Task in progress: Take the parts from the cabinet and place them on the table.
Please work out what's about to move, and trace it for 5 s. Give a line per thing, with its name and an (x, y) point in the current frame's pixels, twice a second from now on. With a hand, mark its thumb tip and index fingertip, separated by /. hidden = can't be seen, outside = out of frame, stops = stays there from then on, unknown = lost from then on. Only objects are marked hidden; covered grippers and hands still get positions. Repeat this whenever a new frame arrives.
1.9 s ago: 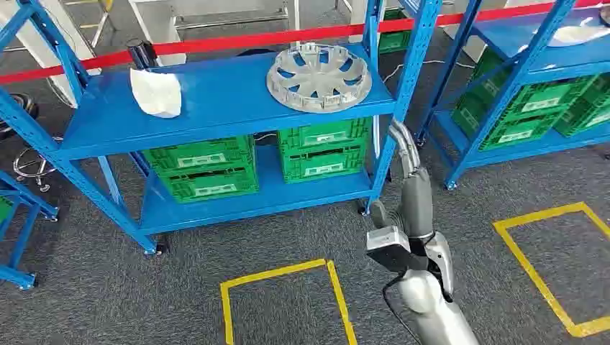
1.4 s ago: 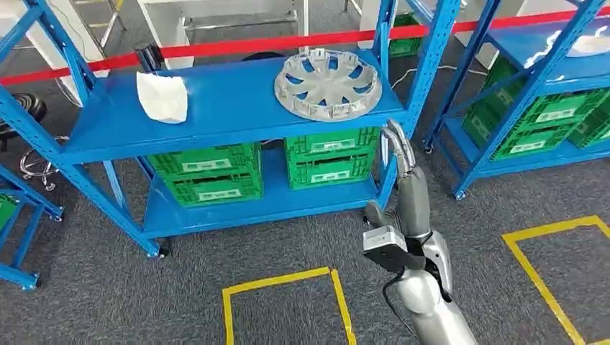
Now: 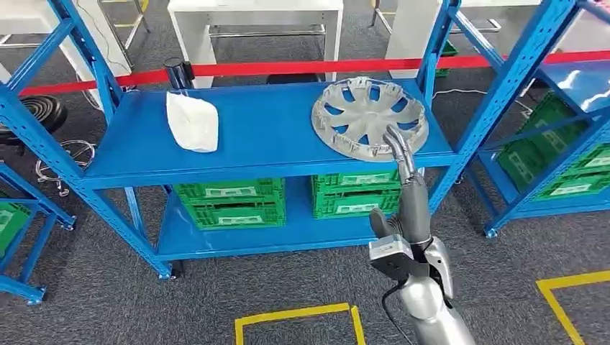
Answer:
silver hubcap: (370, 119) (372, 134) (374, 149) (360, 157) (364, 159) stops
five-fingered robot hand: (375, 213)/(386, 136) (375, 215)/(384, 138) (375, 217)/(382, 139) (374, 220)/(379, 140) (371, 219)/(376, 140) (354, 197)/(382, 132) (368, 157)/(388, 108) (372, 153)/(380, 115) (365, 172)/(367, 136) (361, 184)/(359, 150) (357, 189)/(353, 160)

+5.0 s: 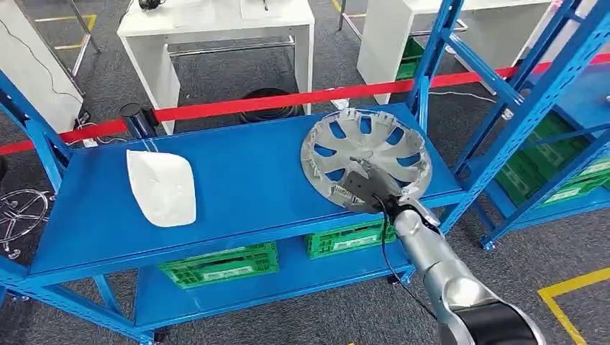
silver hubcap: (367, 159) (371, 159) (375, 159) (376, 160) (372, 159) (346, 146) (319, 132) (312, 135) (310, 142) (304, 142) (303, 142)
five-fingered robot hand: (357, 189)/(353, 160) (361, 191)/(357, 169) (363, 193)/(360, 177) (364, 194)/(361, 178) (360, 196)/(354, 183) (340, 193)/(333, 180) (320, 189)/(312, 178) (315, 196)/(307, 184) (315, 204)/(307, 192) (312, 209)/(304, 197) (312, 209)/(305, 198)

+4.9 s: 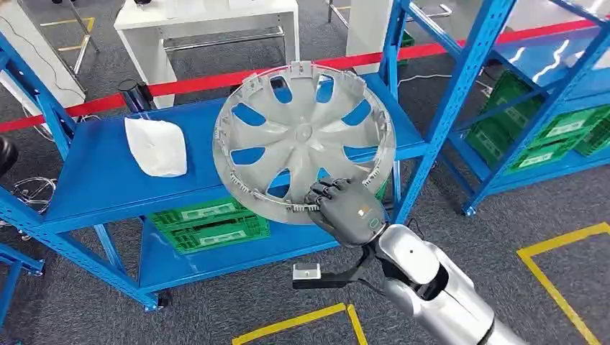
silver hubcap: (304, 143) (297, 139) (296, 140) (295, 142) (296, 142) (293, 138) (288, 141) (282, 146) (280, 152) (273, 142) (256, 150)
five-fingered robot hand: (314, 210)/(306, 198) (308, 209)/(300, 196) (307, 209)/(299, 196) (306, 209)/(299, 196) (307, 208)/(299, 196) (303, 206)/(295, 195) (298, 207)/(291, 196) (295, 212)/(287, 200) (295, 217)/(288, 206) (285, 209)/(277, 196) (272, 217)/(264, 205)

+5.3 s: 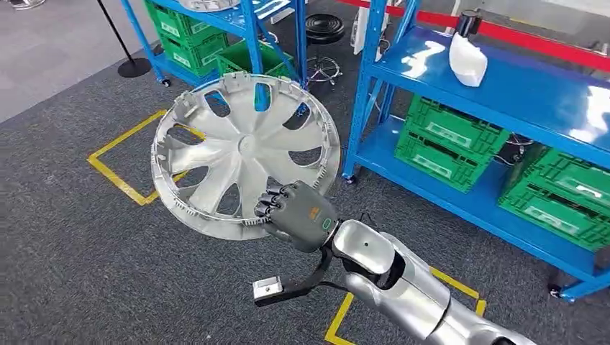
silver hubcap: (246, 155) (251, 154) (261, 156) (279, 164) (265, 156) (254, 150) (251, 151) (231, 160) (230, 163) stops
five-fingered robot hand: (264, 222)/(256, 210) (267, 219)/(259, 207) (274, 221)/(267, 209) (289, 230)/(281, 218) (277, 227)/(270, 215) (274, 222)/(266, 211) (269, 224)/(261, 213) (261, 232)/(254, 220) stops

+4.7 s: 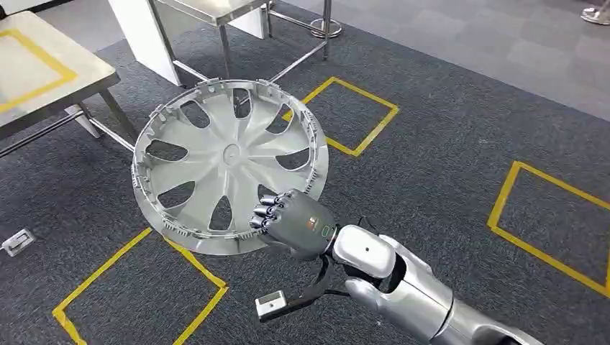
silver hubcap: (230, 166) (229, 167) (228, 167) (229, 169) (229, 172) (226, 173) (224, 175) (223, 176) (226, 176) (234, 176) (242, 175)

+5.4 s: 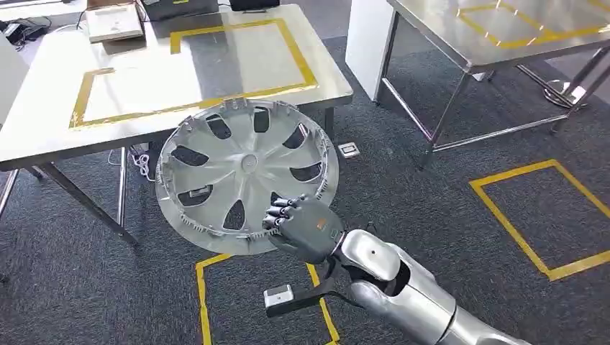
silver hubcap: (247, 175) (247, 179) (247, 179) (246, 175) (248, 169) (249, 164) stops
five-fingered robot hand: (272, 235)/(264, 224) (270, 238)/(262, 226) (270, 239)/(262, 227) (269, 237)/(262, 225) (270, 231)/(262, 220) (271, 227)/(264, 215) (272, 226)/(265, 215) (272, 224)/(264, 213) stops

